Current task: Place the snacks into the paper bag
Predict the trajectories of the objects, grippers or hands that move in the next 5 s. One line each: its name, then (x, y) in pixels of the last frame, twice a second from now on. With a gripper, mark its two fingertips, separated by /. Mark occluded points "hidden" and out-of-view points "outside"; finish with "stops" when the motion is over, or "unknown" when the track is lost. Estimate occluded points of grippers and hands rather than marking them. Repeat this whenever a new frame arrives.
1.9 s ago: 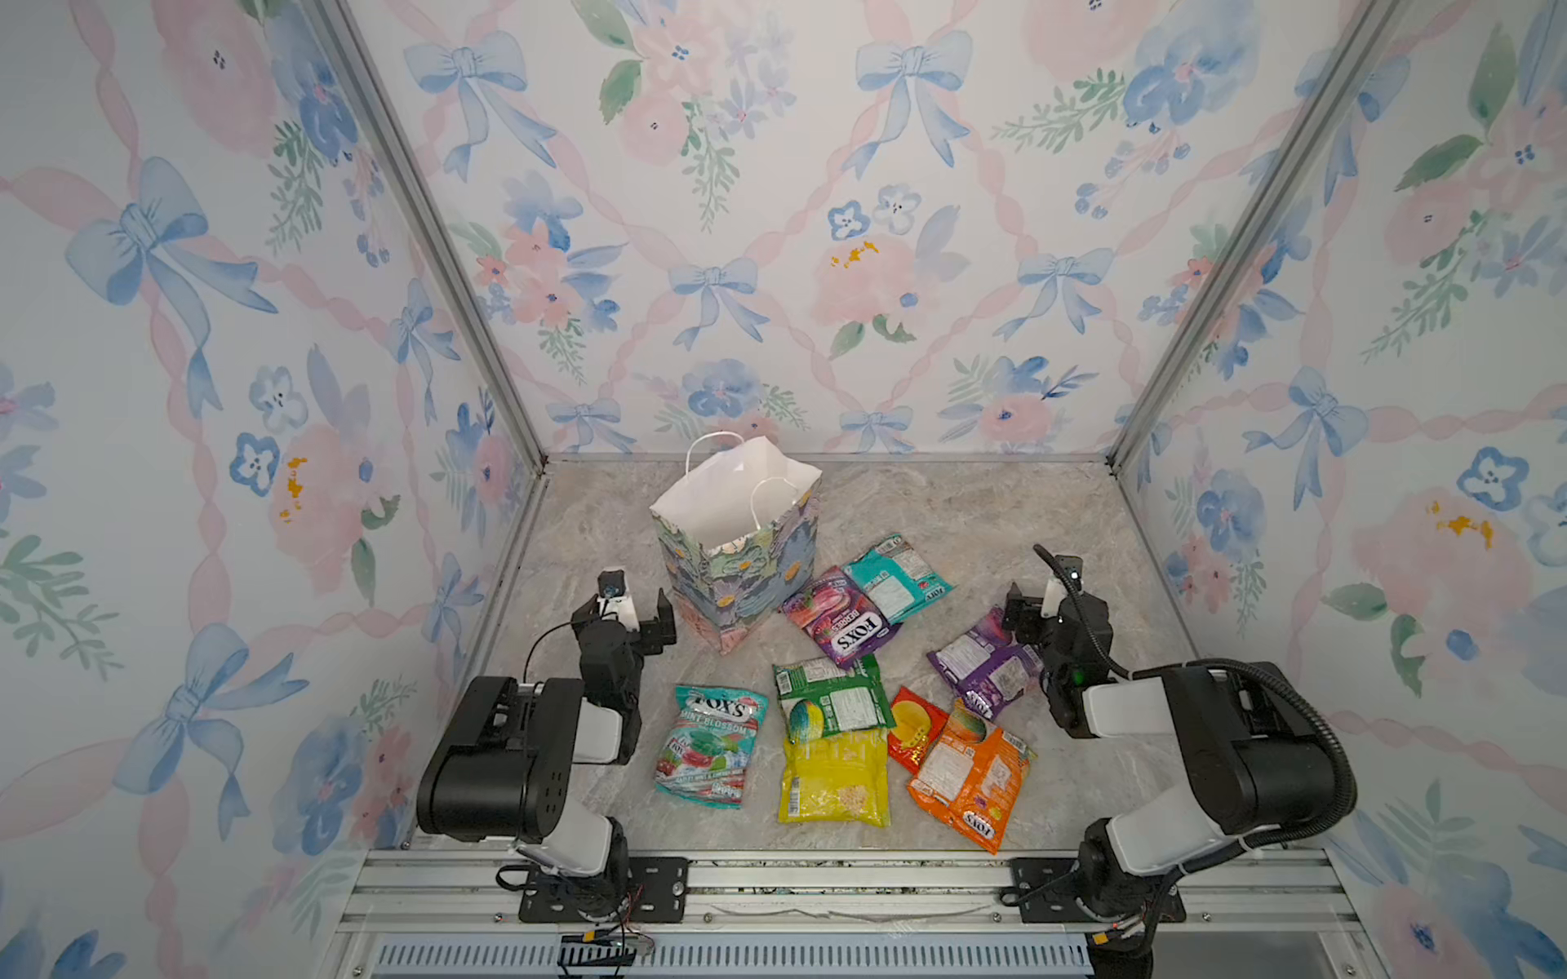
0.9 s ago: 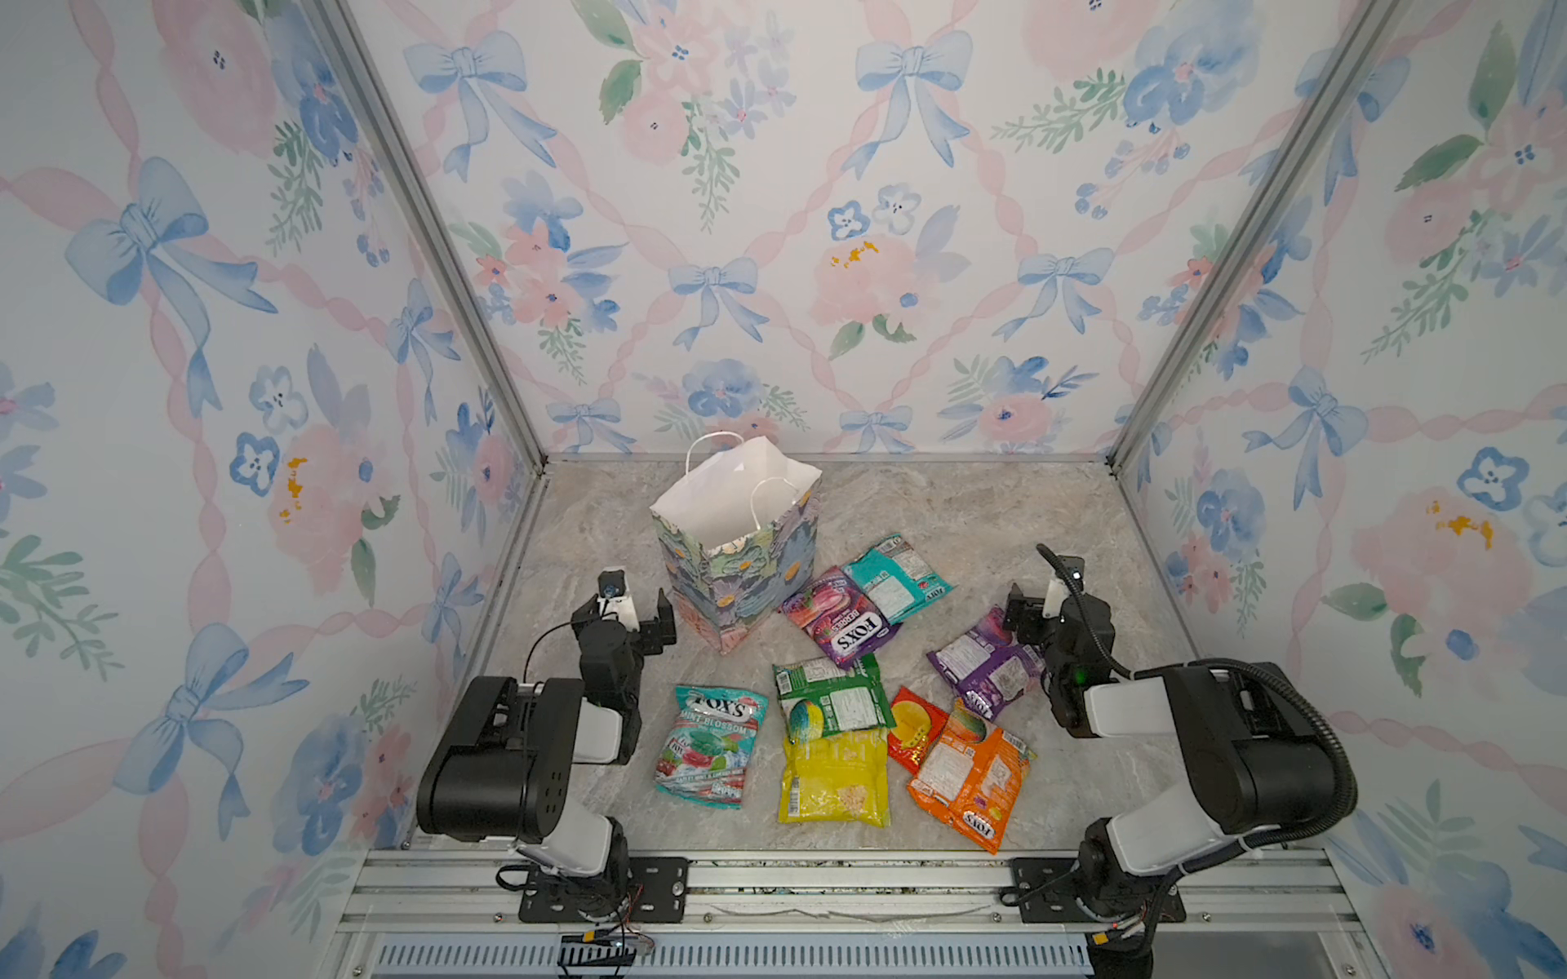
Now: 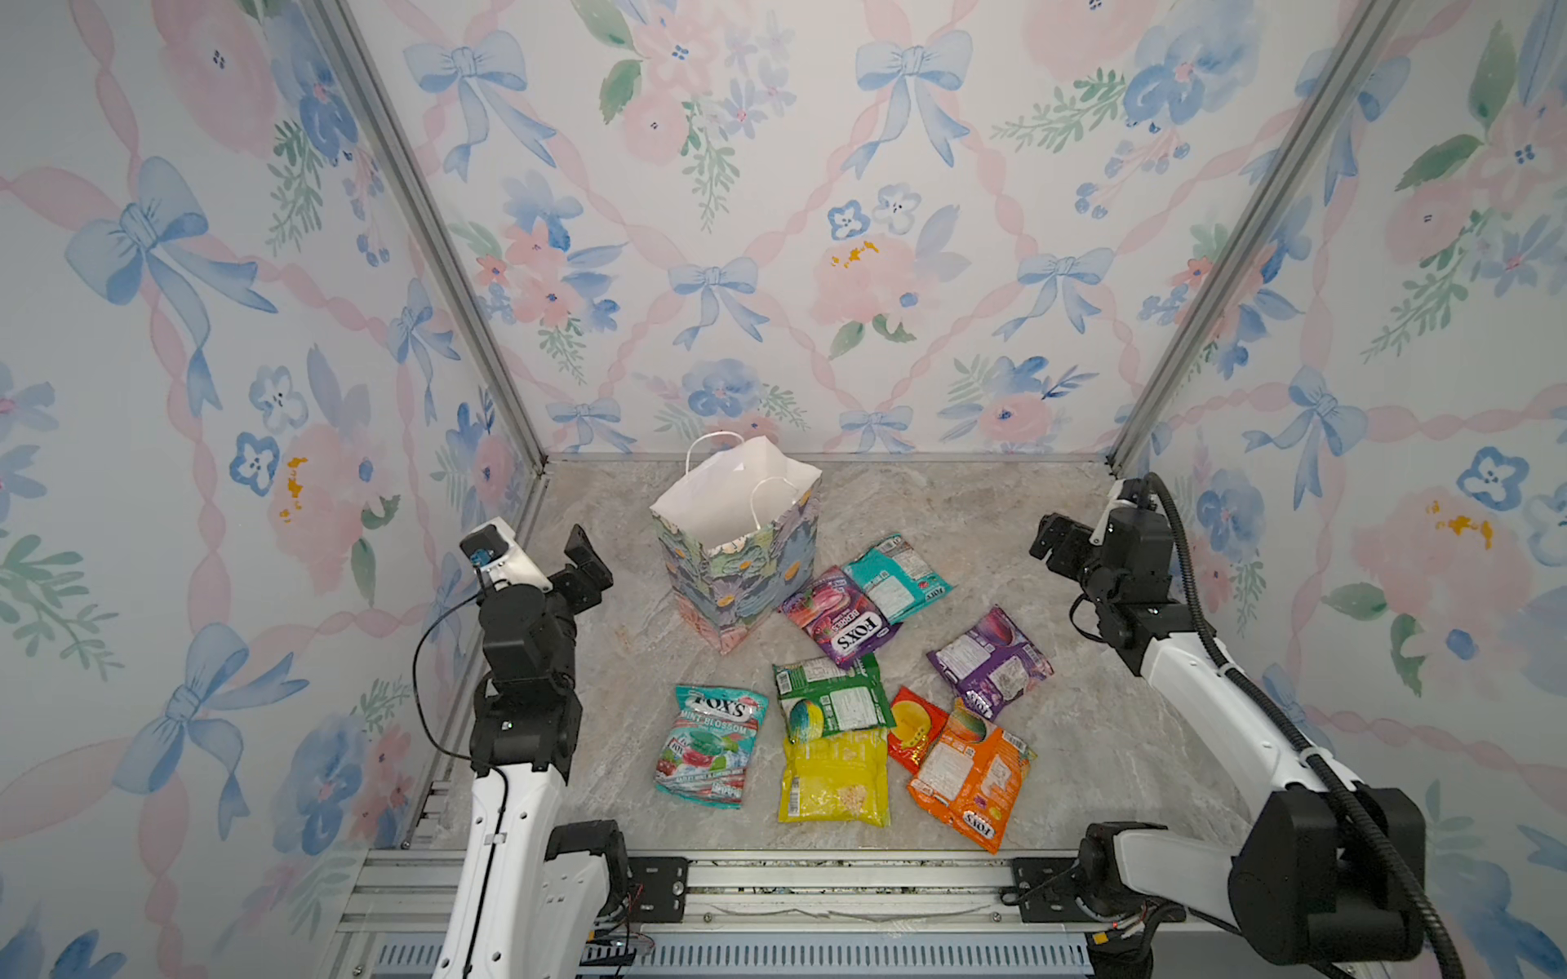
orange snack packet: (970, 778) (970, 778) (970, 778) (970, 778) (970, 778) (970, 778) (970, 778) (970, 778) (968, 775) (950, 760) (950, 737)
left gripper: (578, 524)/(544, 536) (639, 478)/(616, 495) (693, 475)/(682, 492) (717, 460)/(707, 479) stops
right gripper: (1031, 551)/(1048, 516) (1010, 544)/(1018, 512) (989, 546)/(990, 516) (983, 546)/(980, 516) (978, 550)/(973, 521) (942, 591)/(928, 567) (951, 666)/(937, 640) (991, 761)/(979, 734) (983, 792)/(967, 771) (972, 774)/(963, 765) (974, 750)/(967, 742)

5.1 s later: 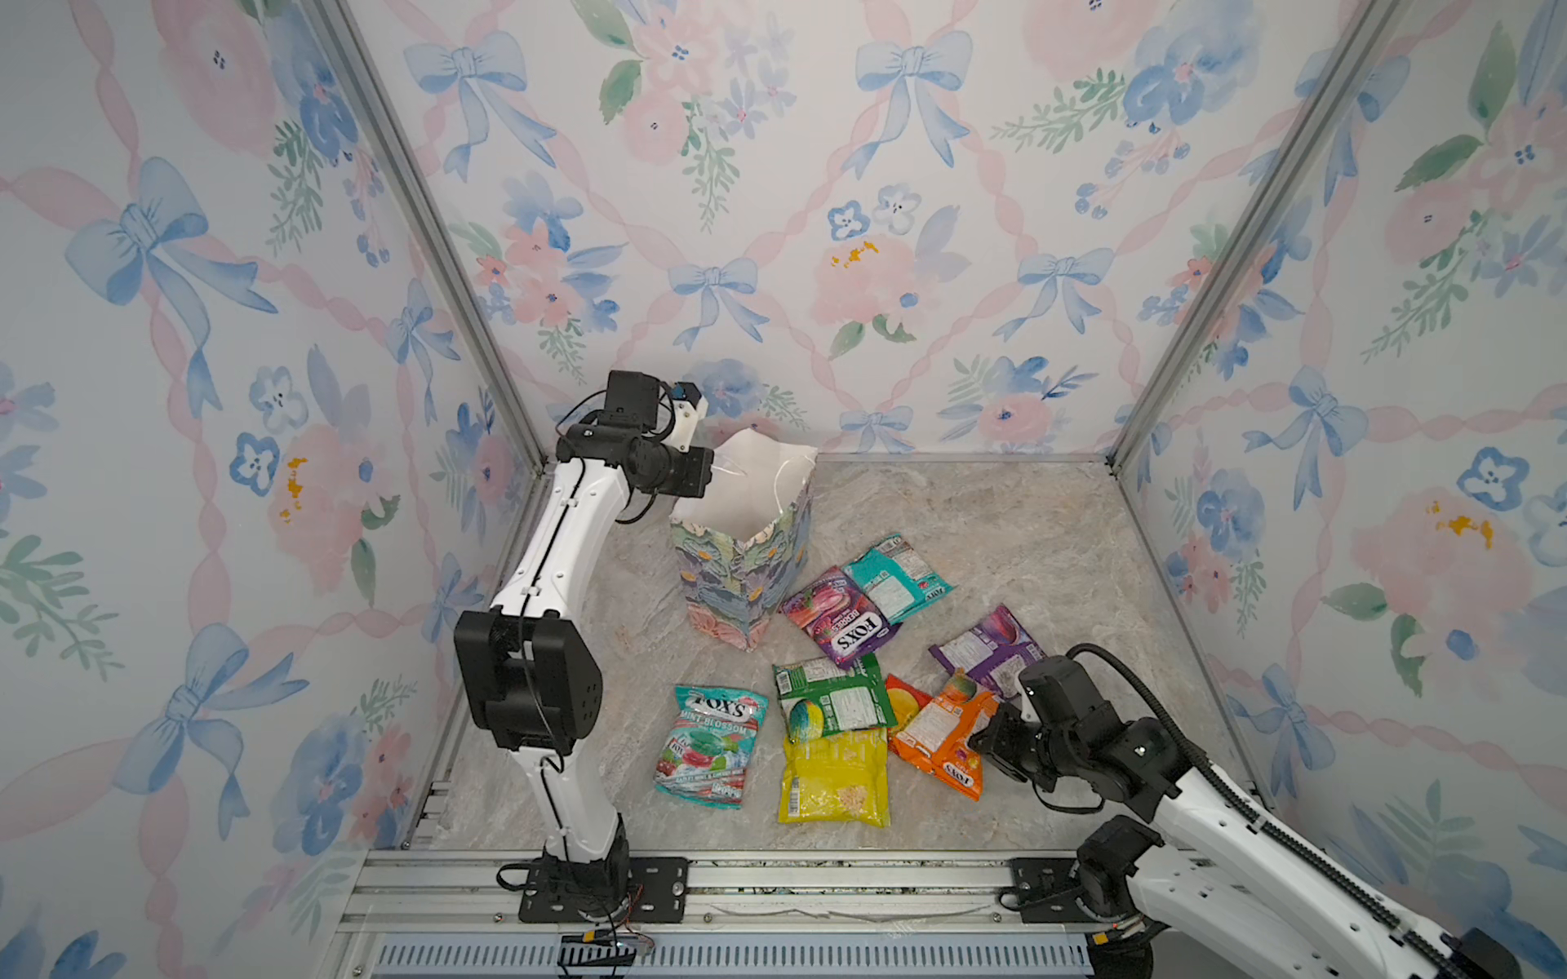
orange snack packet: (950, 734) (952, 658) (906, 504) (864, 402) (817, 368) (783, 393) (780, 427) (775, 439) (766, 436) (760, 462) (759, 483)
right gripper: (975, 746)/(967, 739) (967, 671)/(962, 663) (918, 524)/(913, 514) (878, 424)/(873, 414) (831, 390)/(826, 380) (797, 413)/(792, 403) (793, 444)/(788, 434) (783, 456)/(778, 446) (771, 455)/(766, 445) (771, 480)/(766, 470) (771, 496)/(766, 487)

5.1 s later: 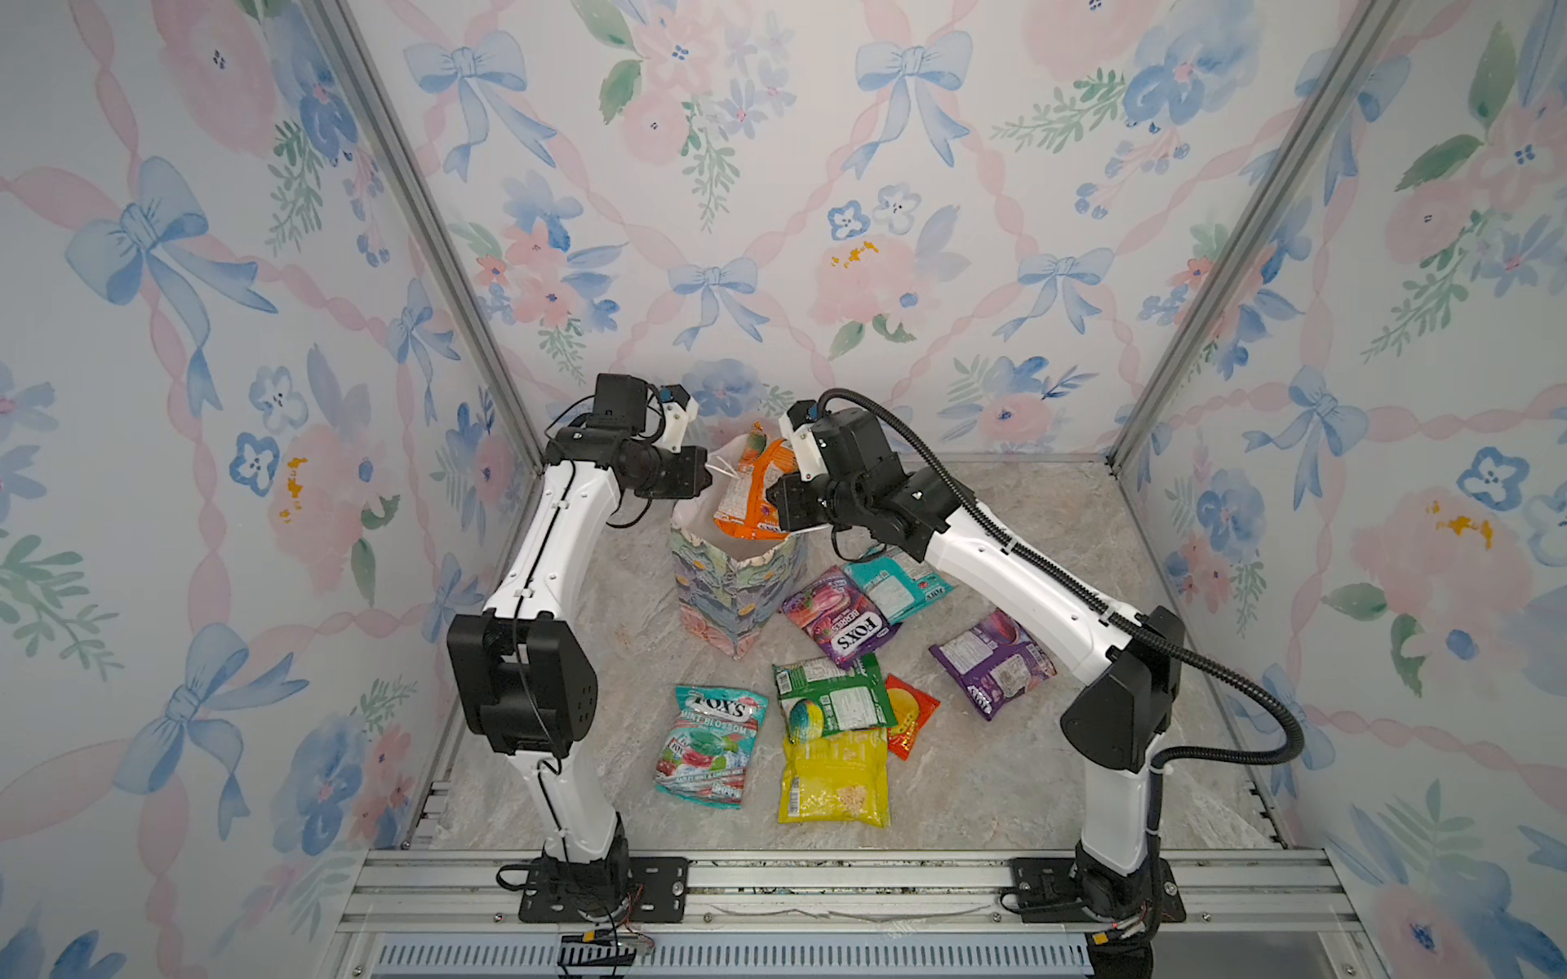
orange snack packet: (759, 487) (747, 514) (752, 519) (747, 521) hidden hidden hidden hidden hidden hidden hidden
right gripper: (771, 499)/(766, 489) (757, 524)/(752, 516) (757, 529)/(752, 519) (749, 536)/(742, 521) (752, 524)/(732, 497) (758, 472)/(732, 438) (876, 493)/(853, 450) (956, 607)/(940, 577) (997, 677)/(982, 652) (1005, 688)/(989, 666) (1001, 679)/(991, 666)

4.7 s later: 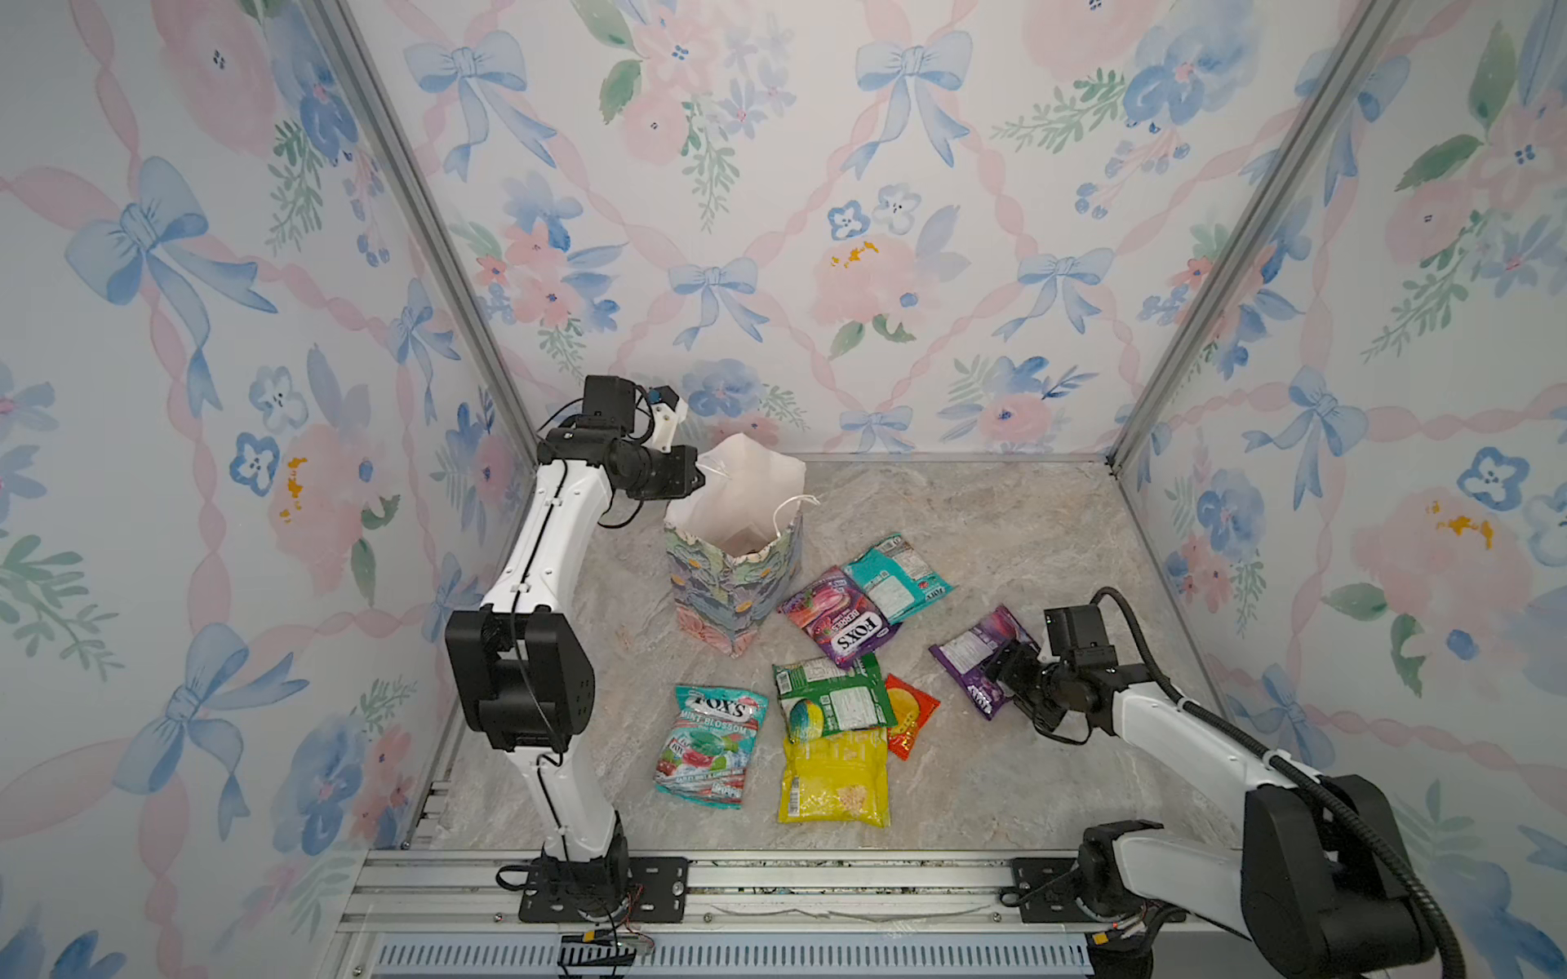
purple snack packet: (989, 661) (984, 648) (984, 646) (973, 601) (932, 525) (856, 432) (791, 413) (764, 453) (764, 484) (748, 498) (754, 509)
right gripper: (1001, 683)/(987, 663) (1001, 675)/(994, 668) (1001, 669)/(994, 661) (983, 618)/(977, 611) (938, 543)/(933, 535) (864, 454)/(859, 444) (803, 434)/(799, 424) (779, 471)/(774, 461) (779, 500)/(774, 490) (762, 509)/(757, 499) (759, 524)/(754, 514)

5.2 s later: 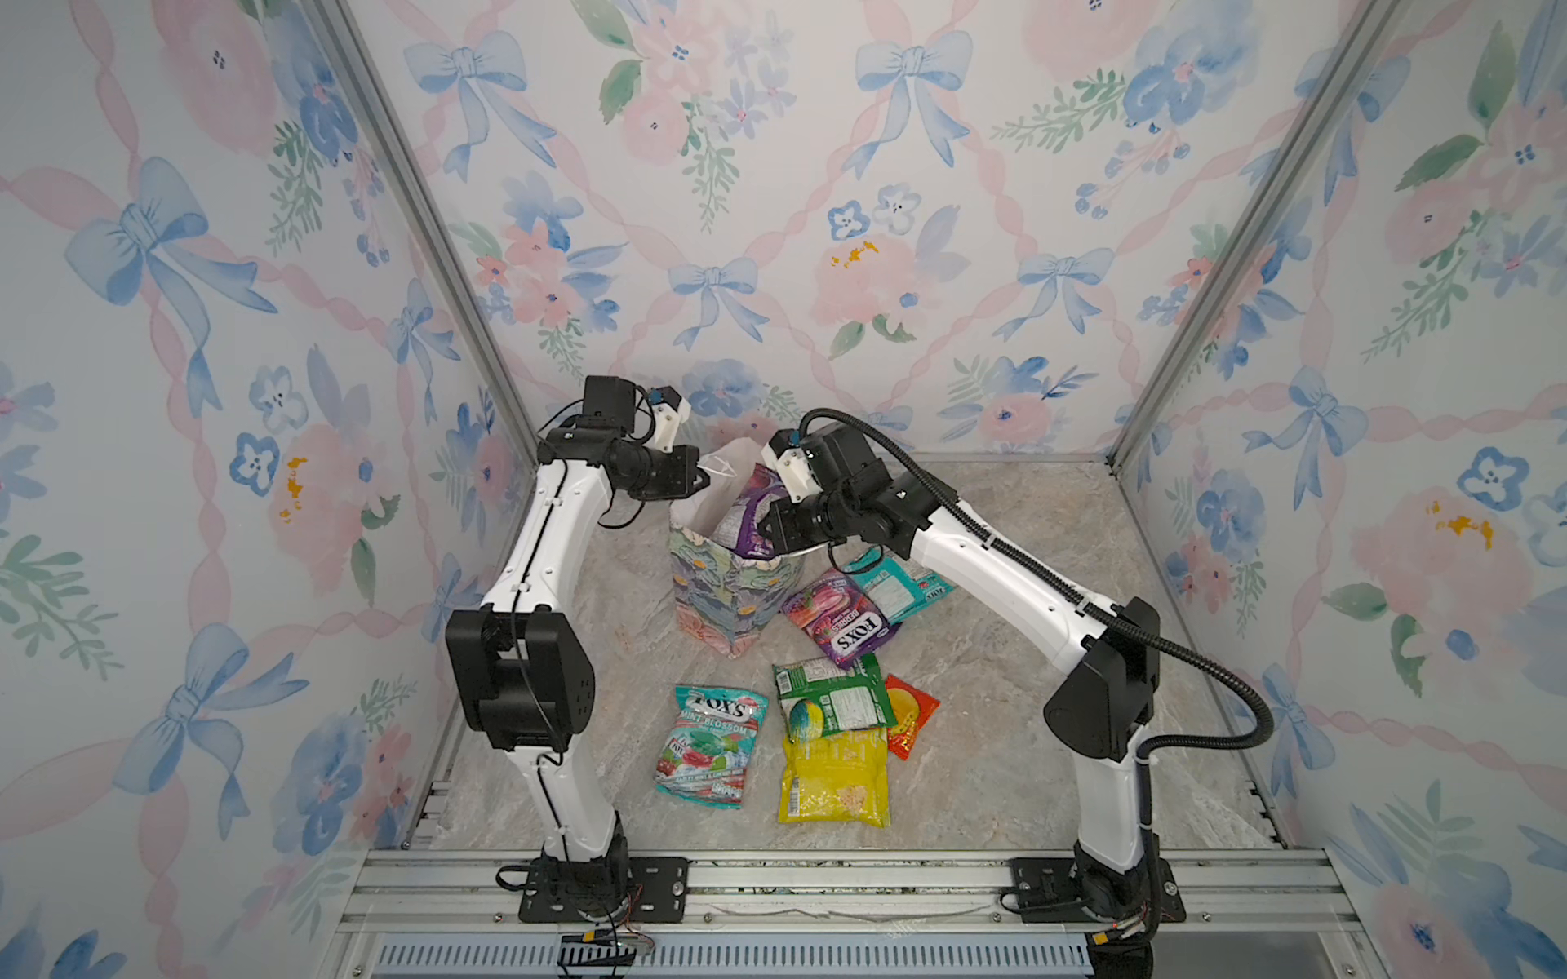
purple snack packet: (761, 514) (753, 551) stops
yellow snack packet: (835, 776) (835, 776) (835, 776) (835, 776) (835, 776) (835, 776) (835, 776) (835, 773) (842, 750) (879, 696) (867, 661)
right gripper: (761, 531)/(757, 521) (753, 527)/(735, 504) (759, 499)/(732, 465) (865, 583)/(840, 545) (897, 700)/(876, 672) (885, 745)/(872, 726) (874, 765)/(867, 754) (873, 755)/(868, 748) (881, 721)/(876, 713) (904, 665)/(899, 655) (881, 622)/(874, 612)

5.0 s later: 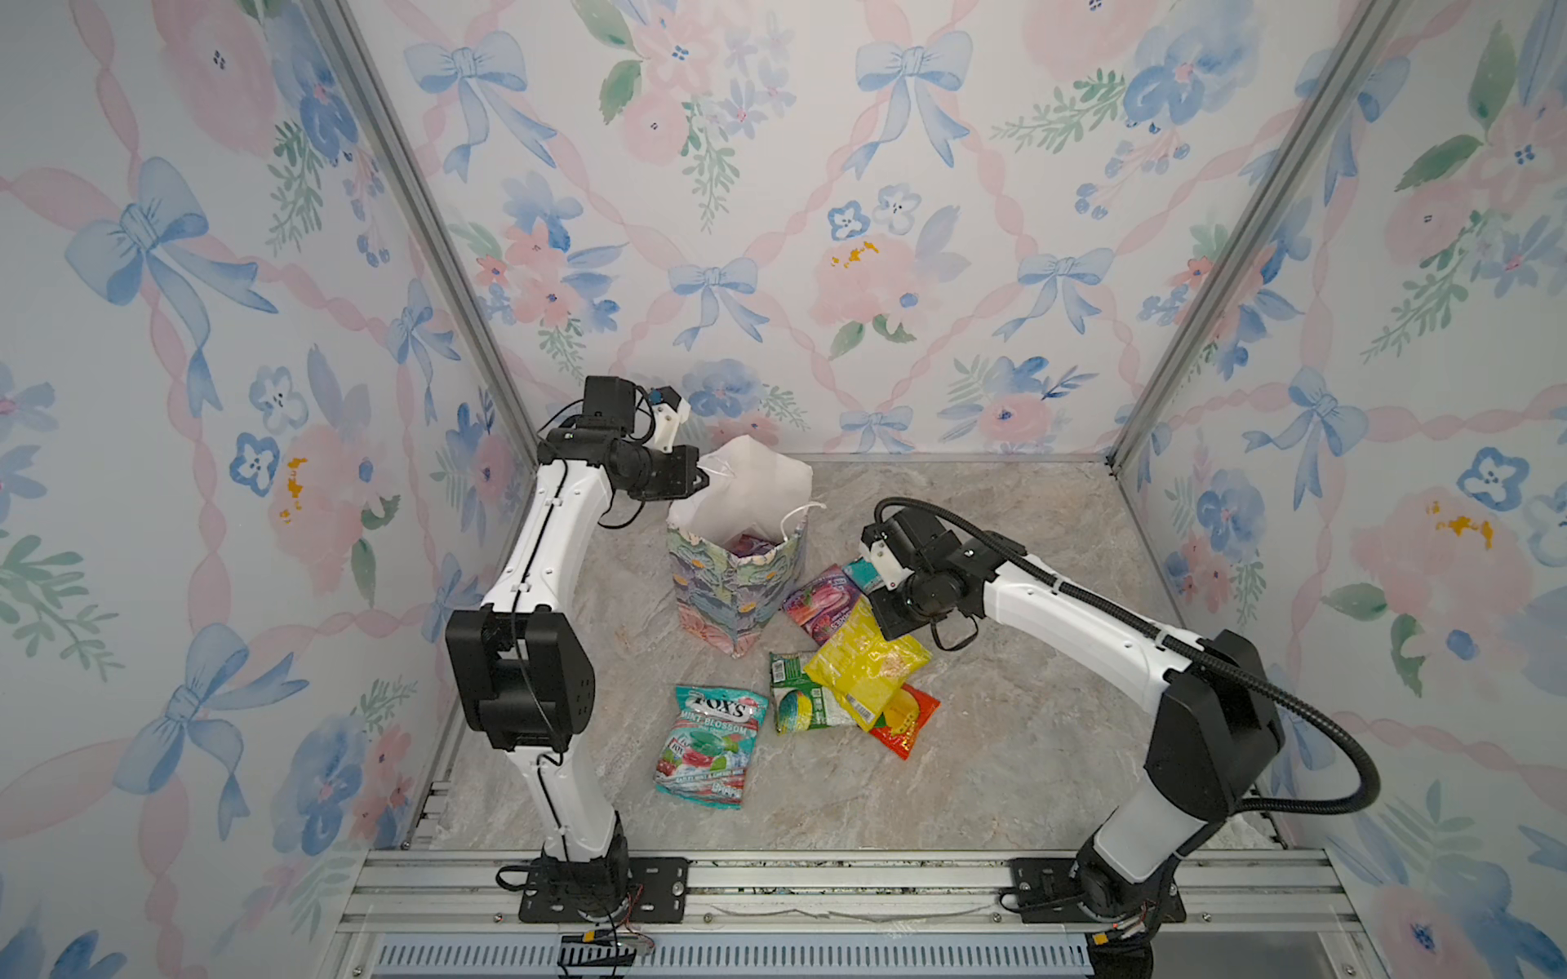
yellow snack packet: (867, 661) (852, 666) (852, 666) (851, 666) (850, 666) (845, 661) (847, 657) (847, 629) (874, 573) (884, 475) (854, 392)
right gripper: (881, 622)/(874, 612) (889, 600)/(872, 578) (908, 680)/(879, 653) (897, 685)/(868, 657) (884, 690)/(857, 661) (874, 677)/(857, 661) (869, 669)/(862, 662) (869, 644)/(864, 636) (899, 587)/(891, 578) (906, 494)/(901, 485) (877, 414)/(872, 404)

